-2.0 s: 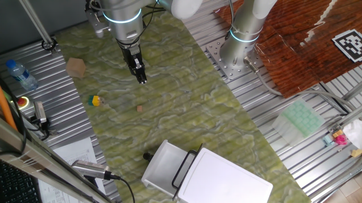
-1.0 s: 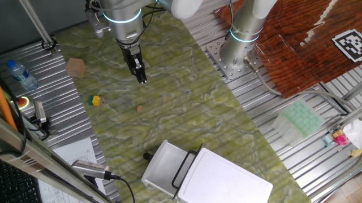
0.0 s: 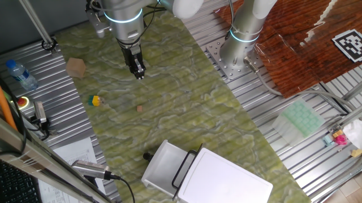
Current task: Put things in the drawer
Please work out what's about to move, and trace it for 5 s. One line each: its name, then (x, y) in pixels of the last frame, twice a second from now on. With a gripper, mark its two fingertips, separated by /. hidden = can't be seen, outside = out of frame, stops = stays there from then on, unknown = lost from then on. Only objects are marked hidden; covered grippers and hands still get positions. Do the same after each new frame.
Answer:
gripper: (140, 80)/(134, 71) (138, 78)/(136, 76) (139, 81)/(139, 81) (142, 85)/(142, 85) (139, 92)/(139, 92) (137, 101)/(137, 101) (135, 108)/(135, 108) (135, 111)/(135, 111) (140, 111)/(132, 108) (143, 110)/(135, 108) (144, 111)/(135, 108)

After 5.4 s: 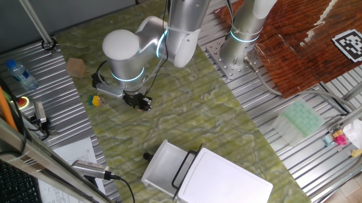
small wooden cube: (140, 108) (140, 108) (139, 108) (138, 106) (135, 104) (139, 111) (139, 118) (140, 122) (144, 122) (165, 141) (169, 145)
gripper: (144, 111)/(136, 108) (144, 110)/(137, 108) (142, 109)/(138, 108) (140, 107)/(137, 106) (138, 104)/(134, 103) (139, 112)/(136, 110) (140, 121)/(137, 118) (140, 123)/(137, 120) (142, 124)/(138, 122) (161, 140)/(157, 138) (163, 141)/(159, 138)

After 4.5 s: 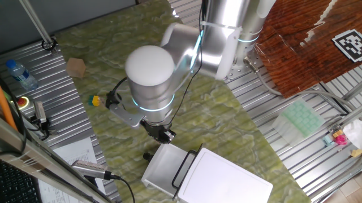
small wooden cube: (165, 141) (169, 145) (172, 150) (174, 156) (177, 163) (173, 164) (169, 163) (171, 162) stops
gripper: (161, 140)/(157, 138) (163, 141)/(159, 138) (170, 148)/(166, 146) (174, 153)/(171, 150) (175, 162)/(171, 159) (173, 163)/(170, 161) (169, 160)/(164, 157) (163, 152)/(153, 149) (150, 140)/(148, 139) stops

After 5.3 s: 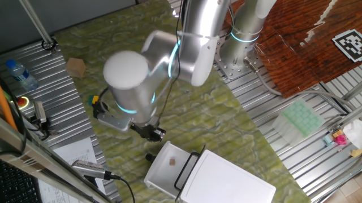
gripper: (151, 139)/(151, 139) (152, 140)/(152, 140) (152, 139)/(152, 139) (149, 141)/(149, 141) (152, 145)/(152, 145) (156, 148)/(156, 148) (155, 147)/(155, 147) (151, 143)/(148, 143) (149, 140)/(144, 141) stops

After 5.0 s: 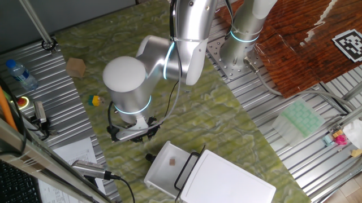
gripper: (149, 139)/(144, 141) (150, 138)/(142, 143) (148, 144)/(140, 150) (150, 150)/(141, 157) (150, 152)/(143, 159) (151, 154)/(144, 162) (150, 155)/(144, 162) stops

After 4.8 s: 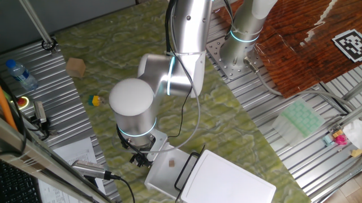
small wooden cube: (172, 164) (172, 164) (173, 165) (174, 165) (174, 166) (175, 166) (176, 167) (177, 169) (179, 169) (181, 169) (183, 171)
white drawer with black knob: (171, 171) (171, 172) (172, 172) (172, 173) (173, 174) (173, 174) (174, 175) (175, 176) (176, 177) (178, 177) (180, 179)
white drawer cabinet with black handle: (225, 185) (225, 185) (225, 184) (226, 184) (227, 184) (227, 184) (228, 185) (230, 186) (231, 186) stops
gripper: (149, 157)/(146, 162) (149, 158)/(147, 162) (151, 158)/(148, 163) (151, 160)/(149, 165) (152, 160)/(149, 166) (153, 161)/(150, 167) (154, 163)/(151, 168) (155, 164)/(153, 169) (157, 164)/(154, 170) (160, 164)/(157, 169) (162, 166)/(159, 172)

